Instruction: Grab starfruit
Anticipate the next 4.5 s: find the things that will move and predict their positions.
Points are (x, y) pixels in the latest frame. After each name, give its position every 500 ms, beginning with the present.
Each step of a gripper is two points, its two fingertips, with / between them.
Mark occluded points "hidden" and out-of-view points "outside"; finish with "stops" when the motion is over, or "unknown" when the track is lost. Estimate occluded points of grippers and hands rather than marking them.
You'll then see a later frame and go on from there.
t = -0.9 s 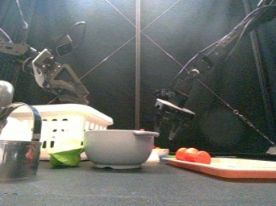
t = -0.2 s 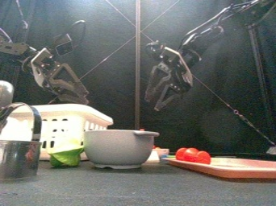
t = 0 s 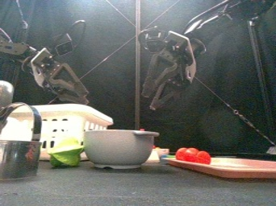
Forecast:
robot's left gripper: (85, 93)/(82, 84) (82, 92)/(75, 82) (75, 79)/(67, 58) (83, 69)/(84, 47) (76, 86)/(92, 77) (66, 102)/(84, 96) (60, 121)/(77, 121) (57, 132)/(73, 137) (55, 137)/(72, 144) (56, 140)/(72, 146)
robot's right gripper: (147, 85)/(155, 99) (138, 94)/(147, 108) (148, 91)/(156, 105) (163, 91)/(172, 103) (169, 89)/(176, 100) (172, 92)/(179, 102) stops

